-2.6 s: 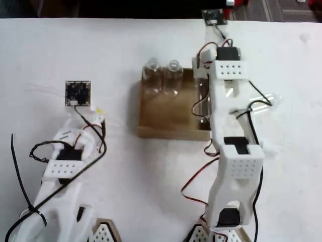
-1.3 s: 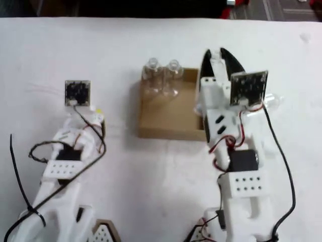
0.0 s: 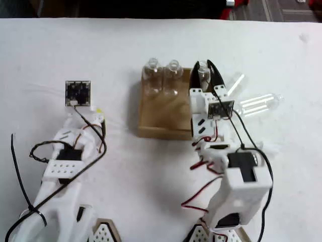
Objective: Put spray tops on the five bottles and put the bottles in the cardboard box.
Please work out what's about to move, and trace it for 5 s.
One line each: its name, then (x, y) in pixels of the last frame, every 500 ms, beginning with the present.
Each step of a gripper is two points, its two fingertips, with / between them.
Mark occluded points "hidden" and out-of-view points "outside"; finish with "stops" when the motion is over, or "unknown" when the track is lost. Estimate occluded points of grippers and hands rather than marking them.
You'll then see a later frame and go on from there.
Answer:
clear plastic bottle: (203, 80) (203, 79) (203, 79) (202, 82) (201, 86) (201, 87) (200, 87) (200, 86) (200, 86) (200, 84) (200, 81)
right gripper: (198, 61)/(208, 59) (200, 59)/(209, 57) (199, 57)/(208, 56) (198, 58)/(213, 56) (199, 54)/(218, 51) (222, 45)/(242, 46) (241, 57)/(261, 61) (220, 85)/(239, 83) (206, 89)/(223, 87) (198, 90)/(213, 88) (200, 89)/(215, 86)

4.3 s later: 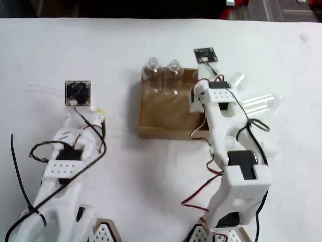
clear plastic bottle: (228, 92) (228, 92) (228, 92) (228, 92) (228, 93) (232, 100) (241, 112) (245, 116) (243, 110) (241, 110) hidden
clear plastic bottle: (260, 105) (260, 105) (260, 105) (260, 105) (260, 105) (261, 107) (268, 118) (272, 132) (279, 133) (283, 134) (283, 134)
right gripper: (198, 92)/(213, 89) (198, 88)/(213, 85) (203, 91)/(218, 88) (221, 82)/(238, 82) (235, 78)/(252, 78) (235, 88)/(251, 86) (254, 99)/(268, 93) (272, 103)/(284, 95) (263, 100)/(269, 88) (238, 112)/(238, 95) (231, 118)/(231, 101)

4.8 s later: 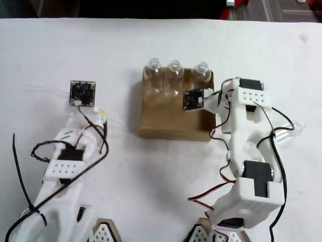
clear plastic bottle: (283, 134) (283, 134) (283, 134) (283, 134) (283, 134) (283, 134) (292, 147) (298, 166) (294, 169) (289, 167) (288, 166)
right gripper: (231, 119)/(231, 102) (230, 117)/(230, 100) (229, 114)/(229, 97) (230, 113)/(229, 97) (234, 115)/(231, 100) (237, 117)/(233, 102) (238, 115)/(235, 105) (239, 104)/(238, 97) (267, 105)/(269, 97) outside outside

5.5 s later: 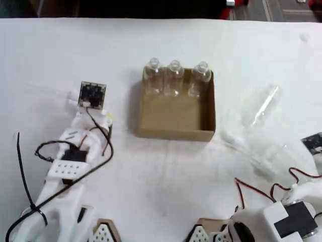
clear plastic bottle: (287, 165) (284, 152) (282, 152) (282, 152) (282, 152) (284, 150) (290, 146) (263, 139) (216, 132) (168, 124) (163, 144)
left gripper: (103, 113)/(109, 113) (103, 113)/(109, 113) (103, 113)/(109, 113) (103, 113)/(109, 113) (103, 113)/(109, 113) (104, 112)/(109, 113) (107, 113)/(113, 113) (112, 112)/(122, 114) (117, 110)/(136, 114) (123, 109)/(150, 114) (97, 108)/(125, 108)
right gripper: outside (306, 178)/(319, 167) (299, 173)/(312, 161) (299, 172)/(310, 162) (300, 170)/(308, 163) (301, 168)/(307, 162) (304, 164)/(311, 158) (277, 157)/(283, 150) (230, 148)/(236, 141) (183, 140)/(189, 131) (175, 141)/(181, 131)

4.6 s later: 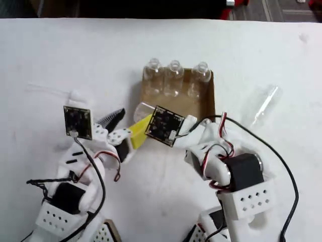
clear plastic bottle: (159, 123) (164, 149) (170, 176) (169, 181) hidden hidden (175, 169) (176, 167) (177, 165) (176, 163) (175, 161)
left gripper: (124, 108)/(152, 114) (91, 108)/(118, 107) (57, 107)/(83, 99) (39, 120)/(61, 107) (35, 128)/(56, 113) (38, 128)/(59, 114) stops
right gripper: (174, 138)/(179, 129) (175, 142)/(182, 131) (177, 146)/(184, 133) (173, 168)/(176, 153) (167, 186)/(163, 171) (164, 192)/(158, 177) (167, 193)/(160, 179) (169, 195)/(160, 181) (169, 195)/(160, 183) (165, 188)/(158, 174) (164, 176)/(160, 161)

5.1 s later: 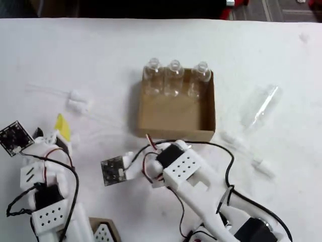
clear plastic bottle: (175, 161) (177, 162) (181, 164) (180, 160) (176, 153) (171, 137) (163, 115) (163, 97) (170, 89) (168, 98) (168, 100)
left gripper: (39, 127)/(60, 113) (39, 127)/(60, 113) (39, 127)/(60, 113) (39, 127)/(60, 113) (39, 127)/(60, 113) (39, 127)/(61, 113) (40, 126)/(62, 113) (42, 126)/(64, 113) (44, 126)/(67, 113) stops
right gripper: (164, 173)/(160, 159) (161, 178)/(157, 166) (162, 175)/(158, 168) (161, 171)/(158, 164) (157, 163)/(155, 155) (151, 140)/(152, 132) (143, 107)/(150, 99) (145, 81)/(156, 75) (159, 71)/(170, 68) (158, 82)/(168, 79) (158, 84)/(168, 81)

